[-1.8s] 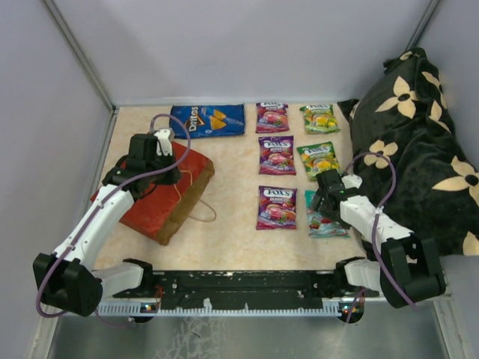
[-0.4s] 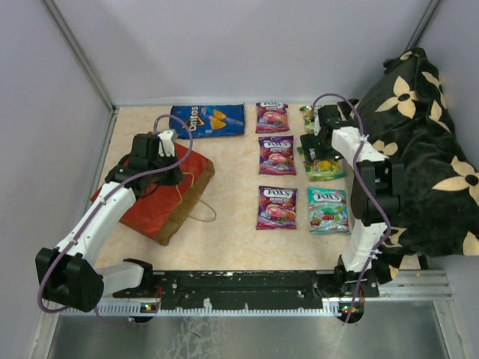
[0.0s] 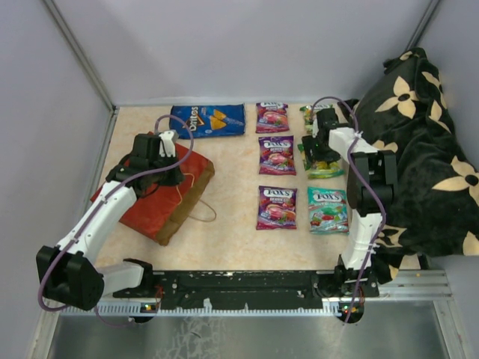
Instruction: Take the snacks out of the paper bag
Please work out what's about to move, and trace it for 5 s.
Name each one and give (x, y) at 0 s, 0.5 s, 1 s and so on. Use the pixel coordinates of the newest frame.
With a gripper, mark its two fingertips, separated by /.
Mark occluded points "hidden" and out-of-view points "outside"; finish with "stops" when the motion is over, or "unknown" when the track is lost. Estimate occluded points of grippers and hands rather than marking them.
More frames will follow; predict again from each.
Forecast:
red paper bag: (156, 191) (156, 191) (159, 190) (160, 189) (158, 188) (154, 188) (150, 189) (145, 189) stops
yellow M&M's packet: hidden hidden (171, 203) (171, 203) (169, 204) (168, 205) (167, 206) (166, 208) (192, 181) (228, 161) (243, 160)
left gripper: (180, 174)/(177, 178) (180, 173)/(177, 177) (176, 164)/(173, 169) (172, 161)/(169, 165) (171, 162)/(168, 166) (170, 163)/(167, 168) (168, 164)/(165, 169) (167, 165)/(164, 170) stops
right gripper: (305, 140)/(311, 162) (312, 137)/(314, 164) (270, 139)/(277, 154) (214, 175)/(221, 183) (185, 186)/(190, 193) (179, 189)/(183, 196) (177, 193)/(180, 199) (174, 197)/(178, 201) (195, 171)/(199, 179) (203, 158)/(207, 169) (206, 149)/(210, 163)

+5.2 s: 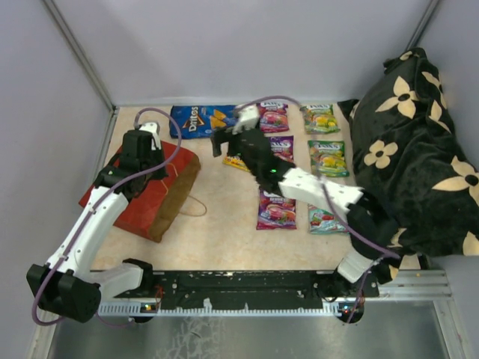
red paper bag: (144, 190) (144, 190) (137, 188) (126, 185) (134, 190) (147, 199) (145, 194) (146, 191) (147, 189) (132, 185) (148, 177)
orange Fox's candy bag: hidden hidden hidden hidden hidden hidden hidden hidden (193, 212) (211, 215) (217, 222)
left gripper: (164, 165)/(161, 170) (164, 166)/(161, 171) (164, 168)/(161, 173) (164, 171)/(161, 175) (168, 176)/(165, 181) (173, 183)/(170, 187) (171, 183)/(168, 188) (164, 178)/(161, 182) (156, 172)/(153, 177) (145, 161)/(142, 166) (132, 149)/(129, 153)
right gripper: (214, 137)/(216, 156) (183, 181)/(194, 196) (163, 194)/(171, 208) (154, 192)/(160, 206) (152, 199)/(158, 212) (151, 209)/(159, 222) (151, 202)/(158, 214) (170, 202)/(175, 211) (189, 203)/(192, 208) (218, 200)/(221, 204) (225, 202)/(231, 208)

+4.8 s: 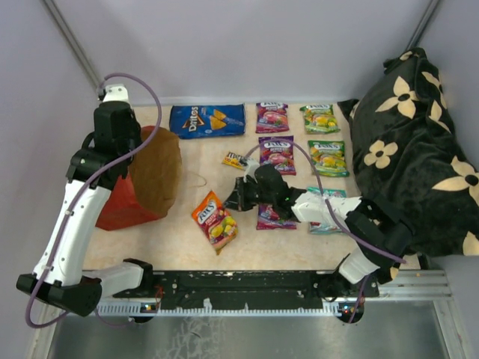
red paper bag: (137, 180) (170, 169) (158, 174) (147, 186) (147, 186) (148, 183) (138, 176) (118, 170) (107, 164) stops
left gripper: (133, 151)/(130, 156) (130, 144)/(127, 148) (129, 144)/(126, 149) (129, 147)/(126, 152) (128, 147)/(125, 152) (127, 145)/(124, 150) (109, 137)/(106, 141) (82, 130)/(79, 135) (73, 126)/(70, 130) (74, 122)/(67, 128) (81, 117)/(67, 128)
right gripper: (224, 203)/(228, 208) (227, 201)/(239, 209) (204, 165)/(220, 176) (187, 157)/(202, 166) (195, 154)/(208, 163) (196, 155)/(203, 160) (170, 141)/(175, 144) (138, 137)/(143, 142) (128, 141)/(137, 149) (140, 140)/(156, 150) (173, 176)/(187, 186)

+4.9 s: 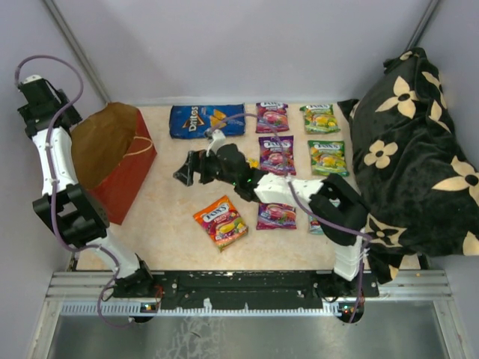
red paper bag: (107, 162) (109, 162) (107, 161) (107, 161) (106, 161) (103, 160) (95, 157) (94, 157) (103, 160) stops
left gripper: (78, 118)/(63, 128) (104, 106)/(96, 132) (177, 129)/(162, 152) (209, 151)/(206, 175) (187, 154)/(194, 177) (177, 143)/(189, 166) (164, 140)/(175, 165) (182, 145)/(176, 164) (205, 189)/(190, 203) (208, 206)/(212, 222) (215, 197)/(226, 210)
right gripper: (174, 175)/(188, 185) (167, 182)/(183, 191) (209, 176)/(223, 187) (261, 167)/(270, 180) (280, 166)/(286, 179) (276, 170)/(283, 183) (268, 173)/(277, 186) (249, 188)/(259, 196) (240, 197)/(243, 217) (236, 205)/(237, 227) (233, 211)/(235, 234)

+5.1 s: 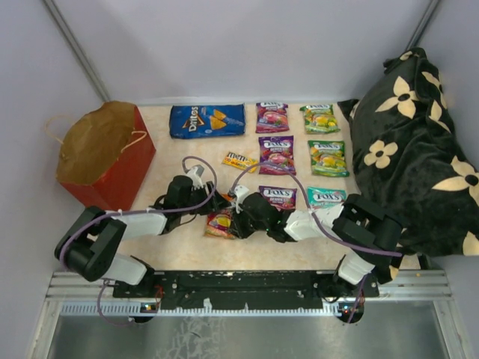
orange Fox's candy bag: (224, 217) (225, 214) (226, 214) (230, 214) (230, 213) (229, 213) (225, 207) (226, 204) stops
left gripper: (219, 193)/(228, 205) (206, 177)/(216, 200) (210, 193)/(224, 217) (215, 190)/(227, 214) (212, 180)/(224, 204) (214, 192)/(221, 218) (215, 184)/(218, 211) (218, 159)/(220, 188) (231, 140)/(230, 166) (231, 138)/(229, 162) (227, 138)/(224, 161)
right gripper: (232, 212)/(234, 236) (238, 209)/(239, 232) (242, 212)/(245, 236) (250, 216)/(248, 240) (230, 205)/(236, 230) (239, 206)/(244, 230) (235, 202)/(240, 227) (246, 167)/(245, 194) (247, 143)/(246, 171) (243, 146)/(244, 171) (238, 147)/(241, 169)

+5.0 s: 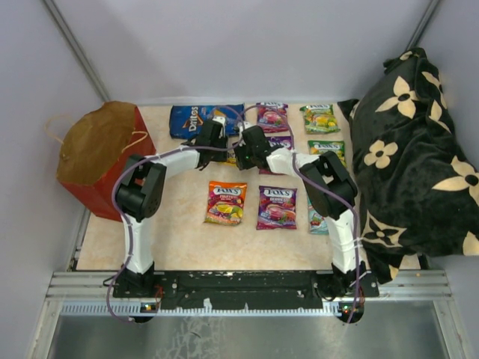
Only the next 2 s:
left gripper: (226, 138)/(224, 161) (208, 139)/(208, 162) (207, 128)/(209, 154) (198, 124)/(204, 153) (194, 146)/(202, 174)
right gripper: (237, 147)/(240, 168) (228, 143)/(233, 166) (222, 135)/(228, 161) (243, 129)/(246, 157) (275, 156)/(272, 183)

